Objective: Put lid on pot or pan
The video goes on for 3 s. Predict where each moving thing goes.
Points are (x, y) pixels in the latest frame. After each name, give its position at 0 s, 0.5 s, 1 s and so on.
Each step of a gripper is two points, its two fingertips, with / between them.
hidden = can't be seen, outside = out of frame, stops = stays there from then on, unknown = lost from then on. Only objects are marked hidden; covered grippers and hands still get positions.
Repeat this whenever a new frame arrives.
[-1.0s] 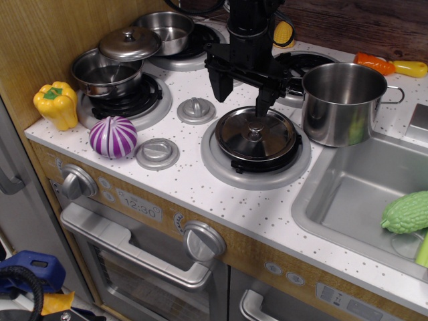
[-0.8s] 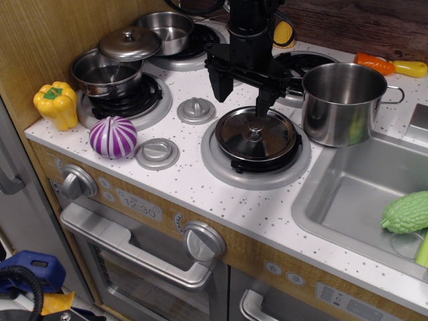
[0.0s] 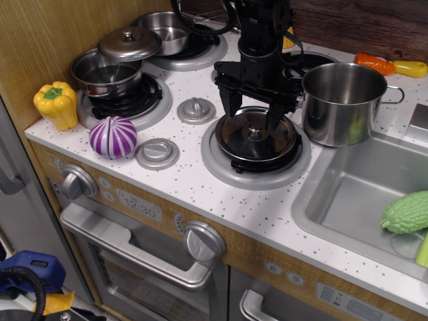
flat steel lid: (256, 133) (257, 134) (257, 135) (255, 134) (261, 104) (270, 89) (279, 74)
black robot gripper: (231, 116)/(271, 130) (237, 124)/(272, 135) (243, 134)/(270, 141) (244, 134)/(262, 139) (252, 104)/(269, 108) (261, 89)/(278, 95) (270, 75)/(286, 81)

